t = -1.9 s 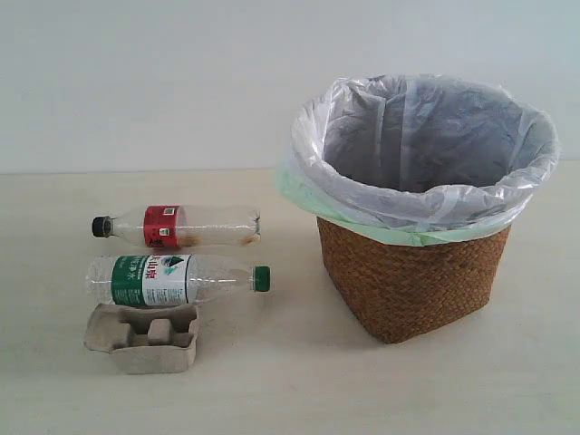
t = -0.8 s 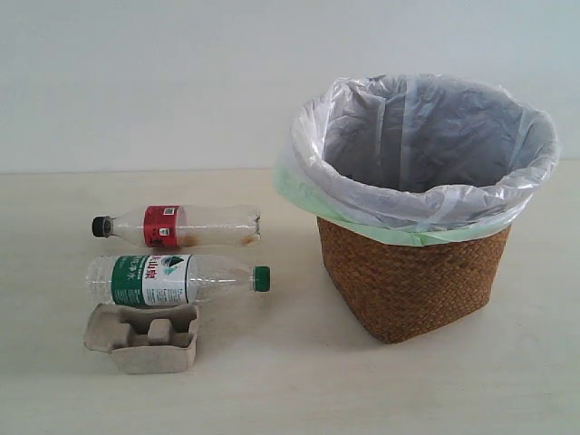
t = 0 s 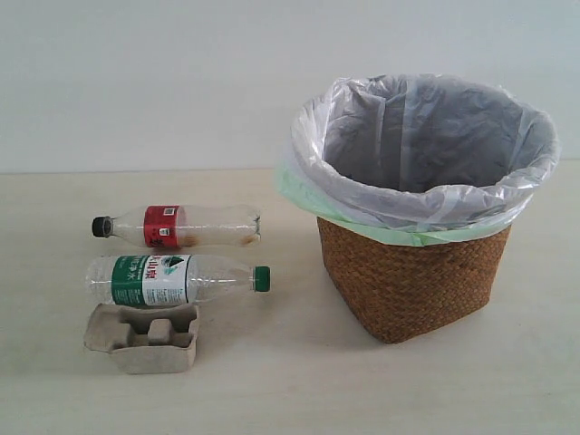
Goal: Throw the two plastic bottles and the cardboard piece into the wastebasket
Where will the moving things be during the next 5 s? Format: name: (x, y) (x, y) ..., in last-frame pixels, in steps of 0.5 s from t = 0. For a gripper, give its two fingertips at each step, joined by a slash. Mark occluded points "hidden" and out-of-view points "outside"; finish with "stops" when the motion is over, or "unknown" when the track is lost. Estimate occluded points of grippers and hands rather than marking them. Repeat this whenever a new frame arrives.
green-label plastic water bottle: (177, 279) (177, 279) (177, 279) (177, 279) (177, 279) (173, 258) hidden hidden hidden hidden (190, 150)
grey cardboard tray piece: (143, 338) (143, 338) (143, 338) (143, 338) (136, 352) (132, 359) stops
black robot gripper: outside (45, 133)/(40, 125) (107, 213)/(95, 191) (169, 293)/(150, 256) (132, 326)/(136, 283) (143, 306)/(141, 268) (62, 138)/(62, 109) (15, 53)/(14, 30) (22, 95)/(11, 74) (28, 138)/(9, 117) (155, 107)/(131, 92)

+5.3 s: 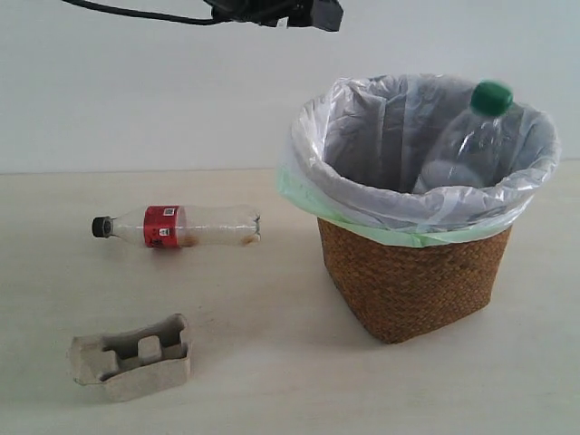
green-label plastic water bottle: (459, 165) (391, 223) (394, 226) (401, 228) (401, 228) (401, 228) (401, 228) (409, 230) (442, 232) (455, 219) (455, 219)
red-label plastic cola bottle: (179, 227) (179, 227) (179, 227) (179, 227) (156, 207) (112, 168) hidden (226, 104) (386, 179) (420, 201) (420, 201)
black robot gripper: (339, 22)/(317, 14) (172, 94)/(181, 54) (171, 193)/(165, 150) (187, 252)/(179, 219) (182, 233)/(176, 202) (163, 181)/(156, 152) outside (225, 74)/(201, 51) outside outside (29, 76)/(49, 54)

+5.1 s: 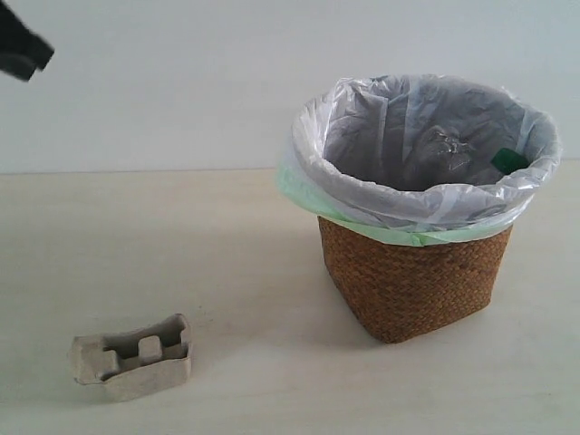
grey cardboard tray piece: (132, 359) (132, 359) (132, 358) (127, 335) (102, 263) (61, 175) (165, 86) hidden hidden hidden hidden
black robot gripper: (29, 76)/(49, 54) (90, 246)/(95, 191) (135, 368)/(129, 296) (134, 369)/(132, 315) (117, 301)/(121, 265) (116, 189)/(102, 167) (115, 121)/(91, 109) (343, 11)/(319, 5) (303, 19)/(293, 8) (263, 26)/(267, 11) outside

